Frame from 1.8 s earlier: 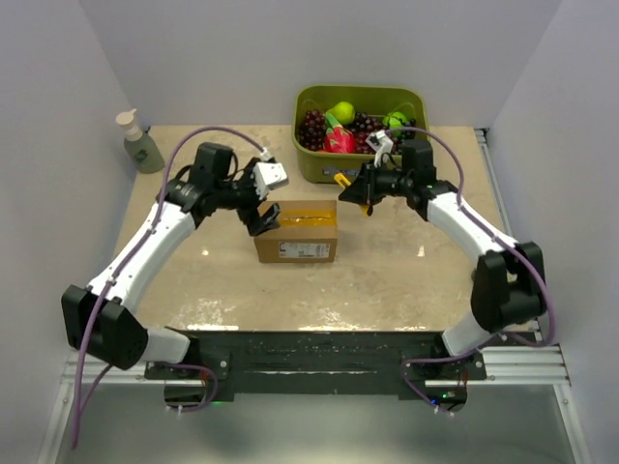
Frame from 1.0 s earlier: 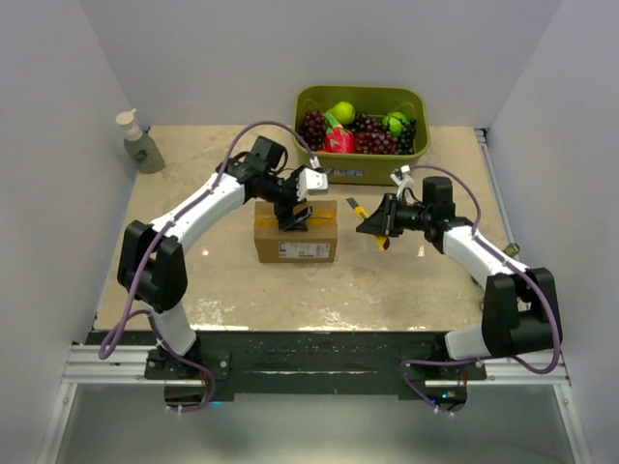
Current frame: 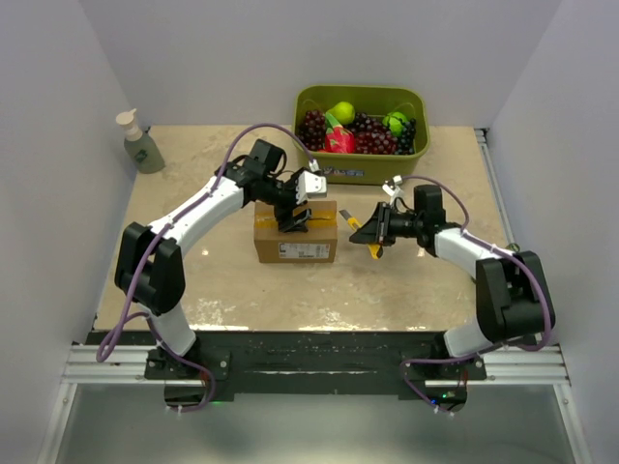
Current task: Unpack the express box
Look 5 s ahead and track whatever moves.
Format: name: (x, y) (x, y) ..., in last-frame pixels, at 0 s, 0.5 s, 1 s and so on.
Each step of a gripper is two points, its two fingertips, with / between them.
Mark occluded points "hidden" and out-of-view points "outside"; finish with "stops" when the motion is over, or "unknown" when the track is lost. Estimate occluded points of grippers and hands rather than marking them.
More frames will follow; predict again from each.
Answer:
cardboard shipping box: (296, 231) (296, 231) (296, 231) (295, 231) (295, 231) (295, 230) (295, 230) (294, 231) (294, 231) (290, 230) (278, 226)
yellow utility knife: (362, 235) (358, 235) (359, 233) (357, 234) (355, 239) (355, 253) (376, 226) (386, 201) (396, 188) (408, 184) (406, 181)
robot's left gripper: (306, 204)/(307, 230) (306, 204)/(307, 230) (306, 204)/(308, 230) (306, 203)/(307, 229) (305, 202)/(308, 228) (304, 200)/(307, 226) (303, 198)/(306, 224) (294, 179)/(294, 213) (306, 184)/(301, 212) (300, 196)/(302, 218) (275, 200)/(282, 204)
robot's right gripper: (350, 238)/(352, 239) (346, 239)/(348, 240) (347, 238)/(348, 238) (345, 240)/(345, 241) (343, 246)/(344, 247) (344, 259)/(344, 260) (360, 240)/(361, 241) (376, 206)/(377, 205) (384, 197)/(385, 196) (396, 190)/(398, 189) (395, 190)/(397, 189)

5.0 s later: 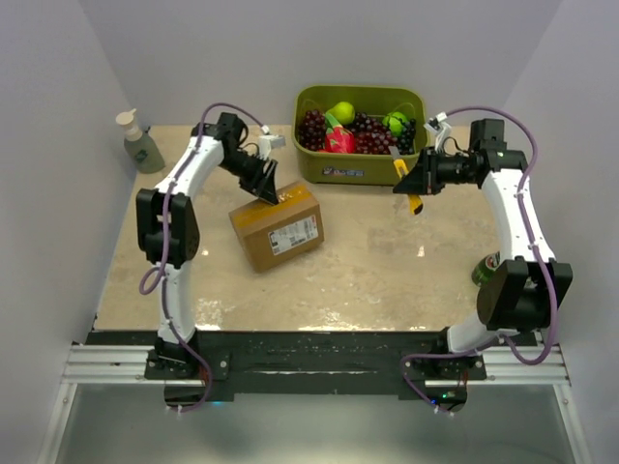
cardboard shipping box: (278, 226) (278, 237) (278, 238) (285, 244) (288, 244) (285, 244) (286, 246) (288, 241) (284, 245) stops
yellow utility knife: (406, 181) (389, 180) (342, 215) (310, 209) (314, 214) (337, 236) (331, 247) (336, 221) (354, 207) (358, 221) (355, 246)
robot's left gripper: (273, 200)/(280, 204) (257, 195)/(279, 200) (206, 235)/(219, 231) (257, 266)/(267, 266) (259, 237)/(269, 242) (233, 189)/(244, 191) (242, 228)/(254, 229) (236, 244)/(250, 247) (185, 189)/(206, 196) (290, 204)/(294, 235) (290, 212)/(289, 242)
robot's right gripper: (395, 189)/(396, 189) (381, 188)/(383, 187) (332, 227)/(335, 226) (302, 217)/(305, 216) (309, 183)/(312, 182) (332, 242)/(334, 239) (322, 259)/(324, 257) (328, 228)/(331, 226) (350, 210)/(353, 209) (348, 235)/(350, 234) (346, 256)/(347, 255)

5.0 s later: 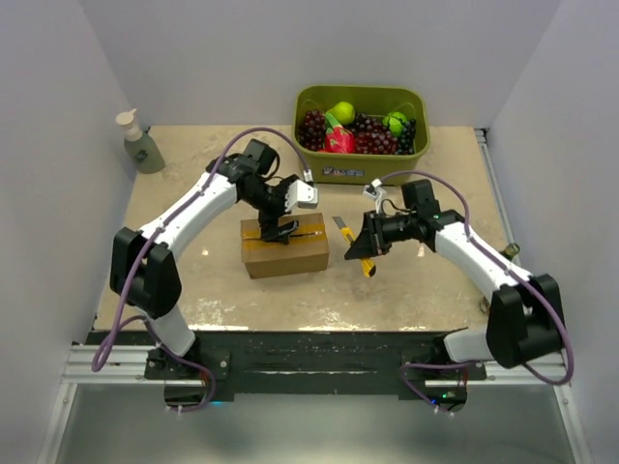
yellow utility knife: (355, 246) (351, 246) (353, 248) (355, 245) (358, 232) (354, 238) (350, 243) (352, 241) (354, 237) (354, 242) (352, 244)
robot's right gripper: (346, 256)/(347, 255) (343, 256)/(344, 256) (346, 257)/(347, 257) (349, 256)/(349, 257) (351, 238)/(352, 238) (349, 249)/(349, 249) (344, 253)/(344, 253) (346, 248)/(346, 248) (347, 246)/(347, 246) (348, 252)/(348, 252) (345, 255)/(345, 255)

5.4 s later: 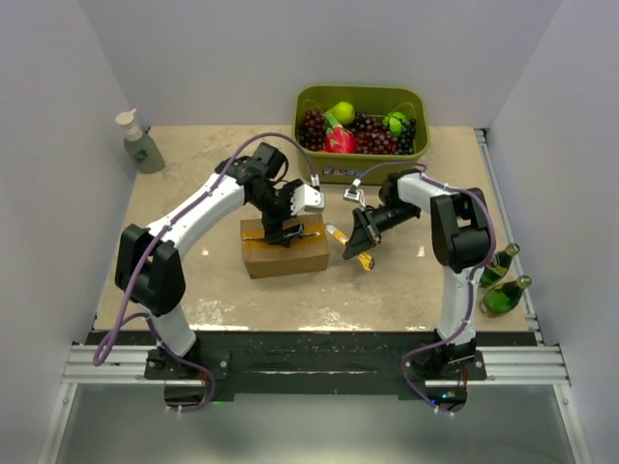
cardboard shipping box: (284, 245) (285, 245) (287, 231) (288, 225) (288, 225) stops
yellow utility knife: (350, 247) (353, 254) (350, 262) (363, 239) (363, 228) (355, 228) (352, 228) (351, 239) (352, 251) (362, 244) (406, 190)
robot's left gripper: (290, 215)/(290, 245) (289, 211)/(290, 240) (287, 193)/(291, 219) (288, 187)/(291, 210) (291, 190)/(292, 212) (292, 191)/(293, 212) (292, 191)/(293, 213) (290, 194)/(291, 215) (290, 191)/(291, 212) (290, 187)/(293, 210) (290, 189)/(293, 216)
robot's right gripper: (343, 257)/(343, 257) (348, 264)/(348, 264) (345, 275)/(345, 275) (368, 234)/(368, 234) (352, 240)/(352, 240) (349, 236)/(349, 236) (344, 237)/(344, 238) (342, 251)/(342, 252) (344, 263)/(344, 263) (357, 251)/(357, 251) (397, 195)/(400, 193)

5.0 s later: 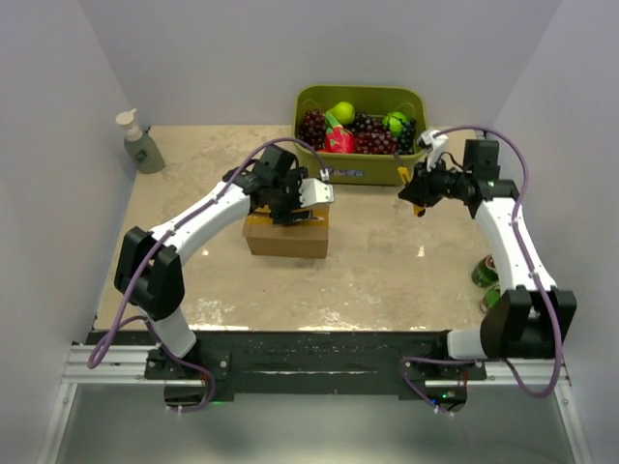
cardboard shipping box: (287, 230) (290, 234) (292, 237) (292, 238) (292, 239) (291, 241) (287, 240) (290, 259) (288, 243) (287, 239) (288, 246)
yellow utility knife: (409, 186) hidden (426, 239) (421, 246) (420, 247) (420, 247) hidden (420, 247) hidden hidden (420, 247)
robot's left gripper: (290, 190)/(293, 216) (292, 197)/(296, 223) (294, 204)/(298, 225) (292, 207)/(297, 225) (293, 208)/(299, 225) (291, 208)/(297, 222) (288, 209)/(291, 210) (291, 213)/(291, 213) (289, 204)/(289, 204) (287, 202)/(287, 202) (282, 197)/(282, 197)
robot's right gripper: (401, 194)/(403, 192) (424, 233)/(427, 230) (409, 244)/(431, 223) (342, 205)/(365, 182) (323, 227)/(345, 209) (320, 228)/(343, 214) (322, 231)/(344, 213) (313, 205)/(332, 181) (318, 264)/(302, 232) (306, 270)/(292, 242) (304, 252)/(304, 251)

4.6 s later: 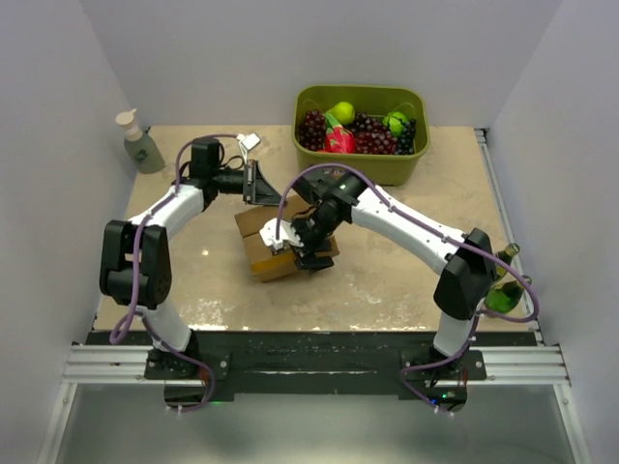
robot's right gripper: (307, 274)/(294, 250) (306, 253)/(306, 252) (317, 271)/(314, 263) (319, 219)/(330, 175) (285, 235)/(301, 202) (305, 228)/(324, 199) (331, 205)/(333, 204) (318, 225)/(321, 225) (299, 157)/(309, 142) (301, 234)/(307, 227) (305, 237)/(322, 219)

